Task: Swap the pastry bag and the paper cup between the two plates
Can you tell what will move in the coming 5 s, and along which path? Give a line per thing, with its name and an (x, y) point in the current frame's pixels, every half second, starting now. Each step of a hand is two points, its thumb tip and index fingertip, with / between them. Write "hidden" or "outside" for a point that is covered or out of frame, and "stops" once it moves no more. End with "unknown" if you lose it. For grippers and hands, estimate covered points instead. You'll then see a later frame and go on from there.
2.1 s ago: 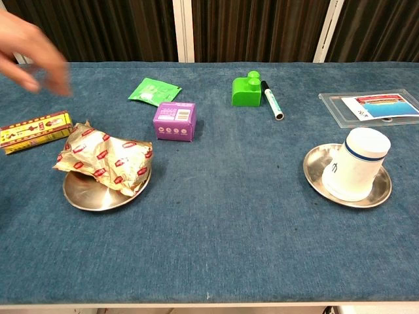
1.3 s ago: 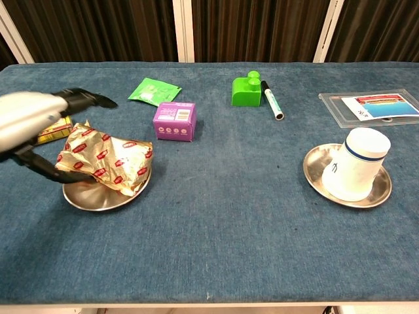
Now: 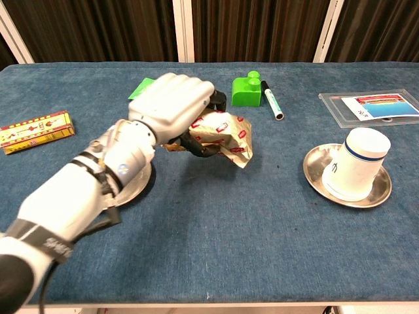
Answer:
gold foil pastry bag: (209, 135) (203, 142) stops
white paper cup with blue stripe: (355, 165) (355, 165) (355, 165) (356, 165) (356, 165) (339, 145) (270, 174) (220, 201) (225, 202) stops
left robot hand: (218, 150)/(221, 115) (218, 160)/(241, 86) (88, 138)/(119, 44) (0, 134)/(22, 46) (0, 135)/(24, 47) outside outside outside outside outside outside
right robot hand: outside outside outside (376, 178)/(329, 114) (374, 178)/(345, 141) (357, 160)/(327, 120) (296, 187)/(256, 137) (262, 200)/(203, 128) (272, 150)/(223, 77) (238, 150)/(204, 97) (231, 160)/(204, 123)

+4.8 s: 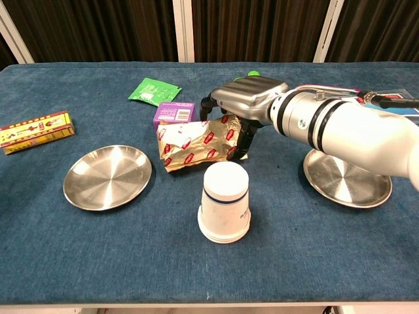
gold foil pastry bag: (202, 143) (206, 143) (268, 106) (326, 129) (343, 152) (340, 156) stops
white paper cup with blue stripe: (225, 202) (225, 202) (225, 202) (225, 202) (225, 202) (225, 202) (225, 202) (225, 202) (225, 203) (220, 190) (108, 140)
left robot hand: outside outside outside outside outside (0, 160)/(18, 66) (166, 226)/(209, 125) (221, 226)/(255, 147) (225, 232)/(249, 181) (226, 215)/(240, 163) (116, 158)/(124, 119)
right robot hand: (230, 159)/(203, 120) (232, 162)/(206, 128) (285, 128)/(271, 90) (340, 148)/(328, 112) (373, 181)/(338, 123) (418, 141)/(397, 62) outside outside outside outside outside

